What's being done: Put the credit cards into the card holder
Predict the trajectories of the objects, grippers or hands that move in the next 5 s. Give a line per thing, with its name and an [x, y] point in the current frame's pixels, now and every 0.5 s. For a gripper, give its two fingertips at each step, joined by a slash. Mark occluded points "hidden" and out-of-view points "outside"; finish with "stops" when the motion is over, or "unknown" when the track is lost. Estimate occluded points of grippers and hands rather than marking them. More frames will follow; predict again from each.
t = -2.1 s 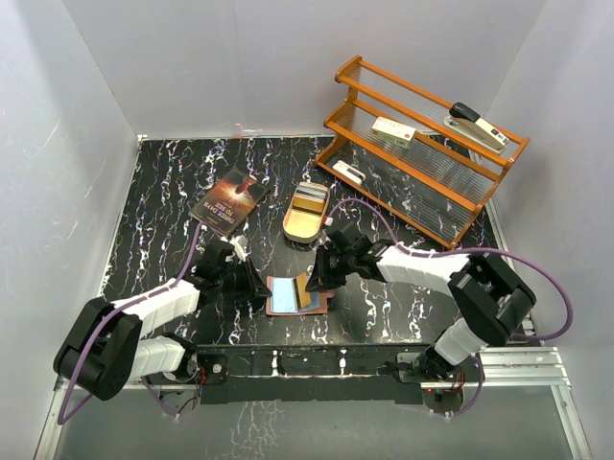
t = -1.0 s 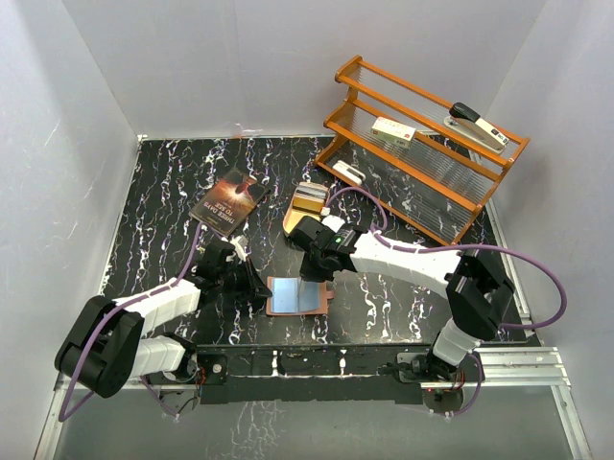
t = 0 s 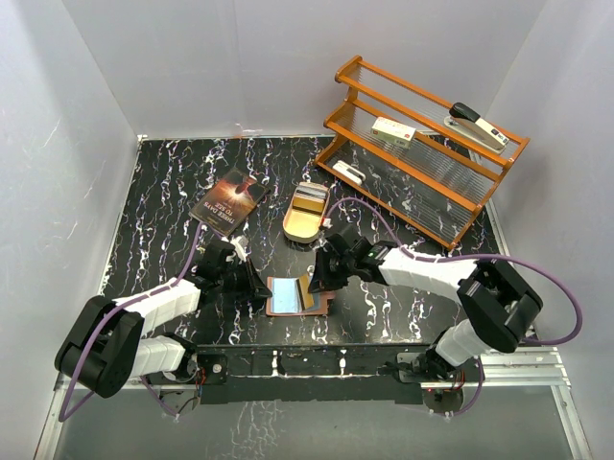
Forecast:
gold card with black stripe: [305, 292] [306, 294] [306, 295] [304, 294] [302, 293] [303, 295] [298, 296] [291, 297] stops
robot's right gripper: [308, 290]/[310, 290] [312, 293]/[314, 293] [313, 292]/[315, 293] [312, 292]/[313, 292] [309, 292]/[311, 293] [306, 286]/[315, 288] [298, 292]/[307, 294] [290, 295]/[298, 296] [295, 293]/[302, 294] stops

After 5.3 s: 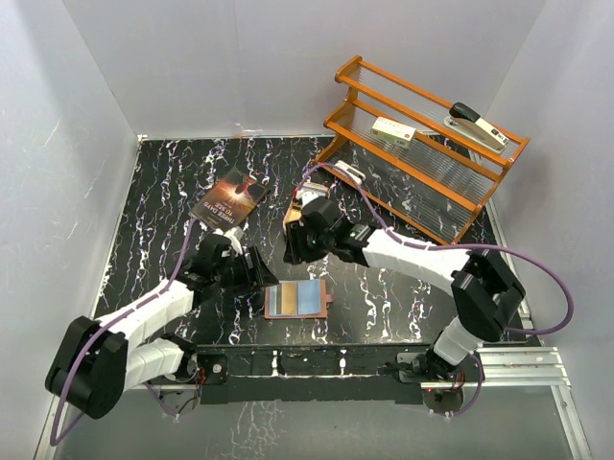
gold card with black stripe: hidden hidden hidden hidden hidden hidden hidden [301, 224] [294, 258] [291, 259] [288, 261]
robot's left gripper: [260, 288]/[277, 281] [250, 266]/[277, 261] [241, 263]/[269, 263] [239, 261]/[267, 263] [238, 261]/[267, 262] [238, 261]/[267, 262] [233, 263]/[263, 263] [247, 263]/[272, 259] [271, 246]/[283, 239] [285, 233]/[286, 232] [285, 239]/[288, 236]
robot's right gripper: [286, 257]/[297, 254] [294, 204]/[307, 195] [302, 204]/[315, 190] [307, 204]/[319, 191] [310, 199]/[319, 190] [313, 195]/[316, 191] [310, 203]/[311, 202] [305, 223]/[306, 222] [300, 258]/[301, 258] [298, 258]/[298, 258] [294, 262]/[295, 263]

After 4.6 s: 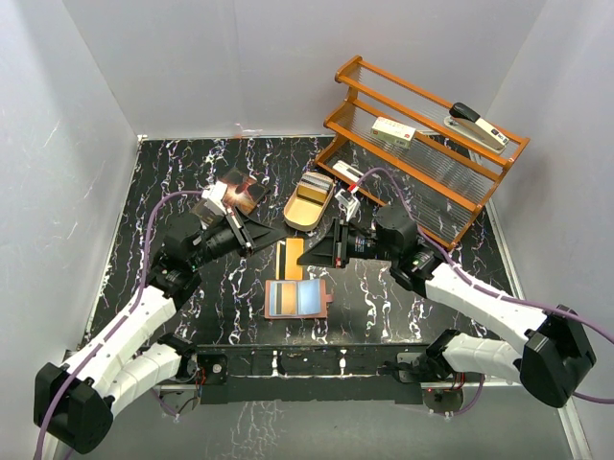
gold card with black stripe: [290, 259] [287, 262] [285, 264] [284, 276] [286, 284] [287, 291] [288, 296] [289, 297] stops
robot's left gripper: [285, 233]/[286, 233] [285, 244]/[289, 240] [286, 250]/[287, 250] [282, 262]/[283, 262] [284, 274]/[285, 273] [286, 280]/[287, 279] [289, 285]/[289, 284] stops
robot's right gripper: [297, 259]/[298, 259] [294, 262]/[295, 262] [296, 265]/[299, 266] [308, 278]/[315, 279] [310, 284]/[317, 284] [314, 291]/[318, 291] stops

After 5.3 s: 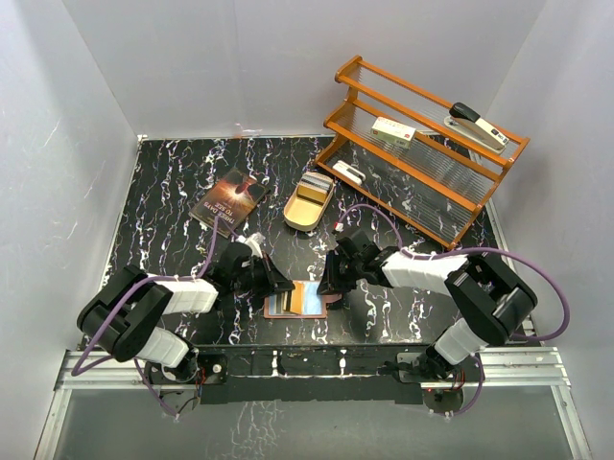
gold card with black stripe: [294, 298] [295, 299] [297, 300] [297, 300] [300, 300] [304, 301] [308, 301] [311, 302] [313, 302] stops
robot's left gripper: [293, 286]/[294, 285] [295, 286]/[296, 285] [294, 287]/[302, 284] [288, 286]/[299, 282] [293, 288]/[302, 284] [296, 287]/[308, 283] [287, 293]/[303, 289] [297, 298]/[312, 294] [305, 298]/[319, 294] [301, 290]/[318, 287] [281, 281]/[298, 275]

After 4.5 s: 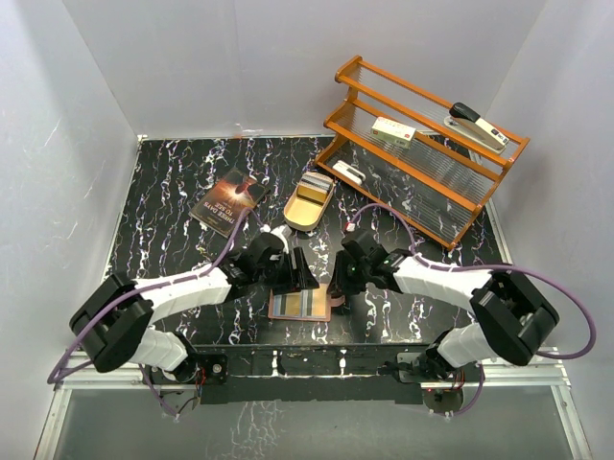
gold card with black stripe: [291, 300] [291, 300] [291, 300] [291, 300] [291, 300] [291, 300] [292, 299] [298, 299] [310, 301] stops
robot's left gripper: [301, 288]/[317, 285] [279, 280]/[296, 274] [275, 287]/[290, 279] [277, 288]/[292, 280] [278, 290]/[293, 282] [277, 291]/[292, 282] [284, 287]/[297, 279] [291, 285]/[302, 276] [310, 295]/[322, 287] [292, 282]/[309, 276] [263, 281]/[289, 274]
robot's right gripper: [328, 291]/[332, 291] [309, 290]/[314, 291] [300, 300]/[304, 300] [301, 300]/[303, 300] [300, 300]/[303, 300] [300, 301]/[303, 300] [300, 301]/[303, 301] [306, 288]/[313, 288] [323, 252]/[335, 252] [305, 235]/[318, 232] [298, 202]/[311, 196]

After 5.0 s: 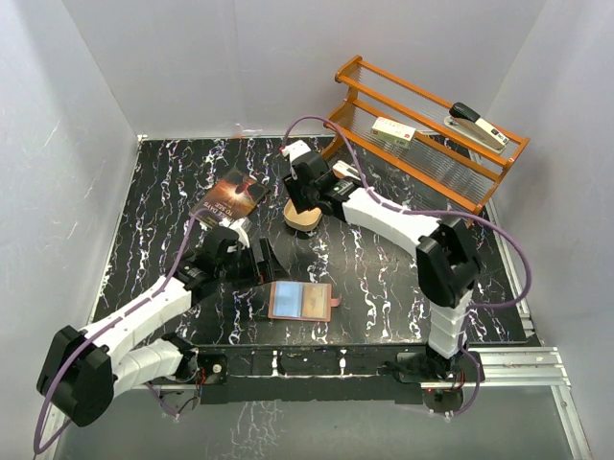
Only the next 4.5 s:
gold card with black stripe: hidden hidden hidden hidden hidden hidden [317, 226] [305, 267] [297, 297] [303, 299]
robot's left gripper: [262, 281]/[288, 275] [246, 263]/[274, 263] [241, 266]/[271, 266] [238, 267]/[268, 267] [239, 269]/[269, 268] [247, 281]/[276, 278] [260, 289]/[274, 287] [260, 300]/[269, 298] [268, 304]/[269, 303] [270, 304]/[271, 304]
robot's right gripper: [297, 201]/[310, 194] [305, 190]/[318, 179] [308, 192]/[317, 183] [312, 188]/[316, 183] [312, 186]/[314, 184] [310, 181]/[312, 180] [317, 219]/[319, 218] [297, 274]/[299, 274] [299, 287]/[300, 287] [305, 291]/[307, 291]

